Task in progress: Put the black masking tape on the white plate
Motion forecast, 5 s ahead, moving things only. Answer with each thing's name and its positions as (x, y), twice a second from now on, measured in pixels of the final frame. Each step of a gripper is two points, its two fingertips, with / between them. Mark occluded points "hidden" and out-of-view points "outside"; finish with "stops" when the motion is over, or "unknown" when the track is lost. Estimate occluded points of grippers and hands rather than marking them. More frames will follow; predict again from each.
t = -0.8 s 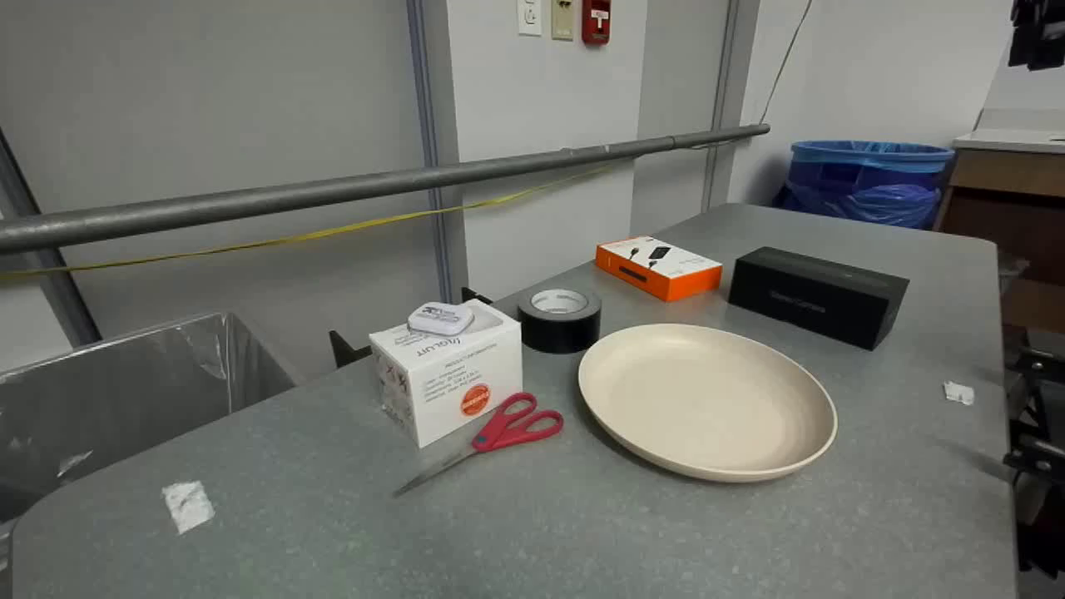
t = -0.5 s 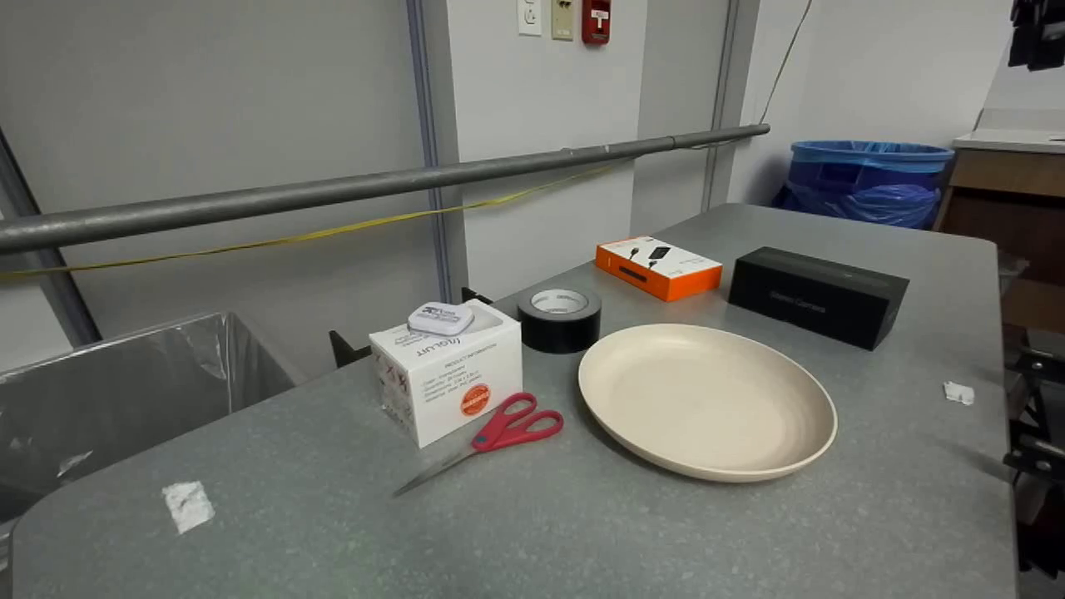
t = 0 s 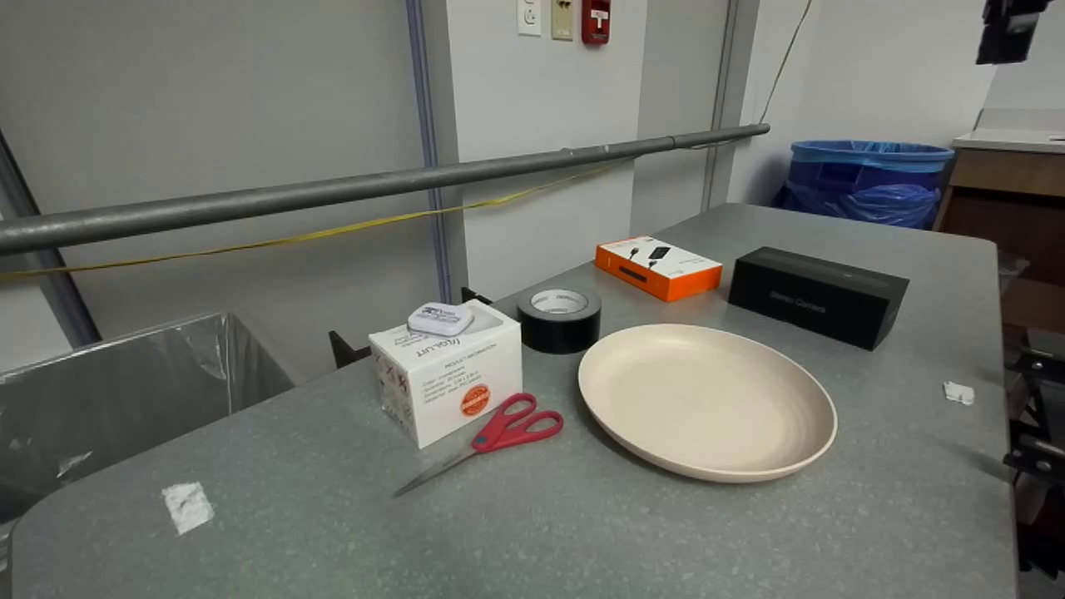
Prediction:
black tape roll: (559, 319) (559, 319) (559, 319) (559, 319) (559, 319) (559, 319) (559, 319) (559, 319) (550, 316) (540, 286) (586, 297)
robot gripper: (998, 62)/(987, 62) (822, 77)/(829, 79) (820, 77)/(822, 73) (704, 120)/(728, 126) (597, 203)/(639, 201) (583, 227)/(625, 222) (568, 258)/(610, 249) (556, 303)/(594, 288) (557, 310)/(577, 299) (556, 280)/(566, 273) (597, 290)/(604, 280)

